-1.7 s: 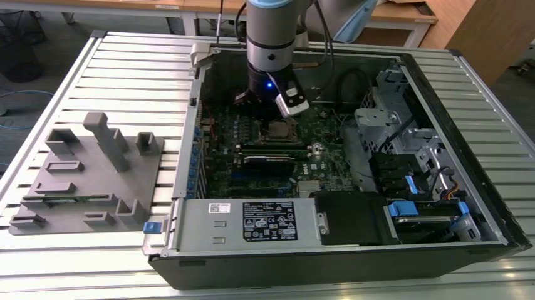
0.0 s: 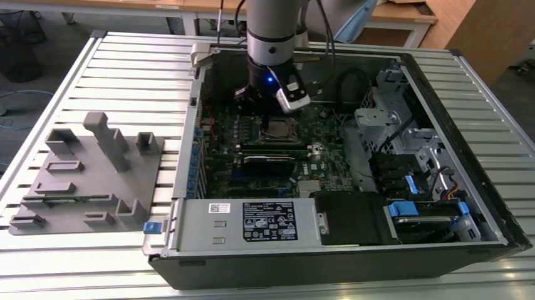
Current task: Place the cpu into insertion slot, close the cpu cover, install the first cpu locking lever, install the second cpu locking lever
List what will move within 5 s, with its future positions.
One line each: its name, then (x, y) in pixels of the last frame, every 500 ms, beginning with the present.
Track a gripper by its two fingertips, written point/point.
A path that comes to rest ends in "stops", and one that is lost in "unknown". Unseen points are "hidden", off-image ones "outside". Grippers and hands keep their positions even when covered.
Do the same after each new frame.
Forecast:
gripper: (266, 132)/(266, 132) (267, 130)/(266, 130) (267, 130)/(266, 130) (268, 130)/(267, 130) (274, 130)/(273, 130) (280, 130)/(280, 130) stops

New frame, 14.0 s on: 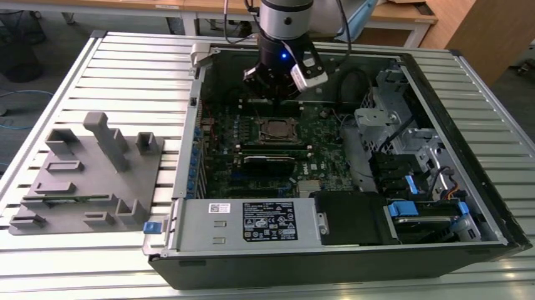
metal CPU locking lever: (268, 112) (267, 111) (266, 111) (265, 110) (262, 110) (260, 109) stops
gripper: (276, 119)/(276, 119) (276, 119)/(276, 119) (276, 118)/(275, 118) (272, 119)/(271, 119) (267, 118)/(267, 118) stops

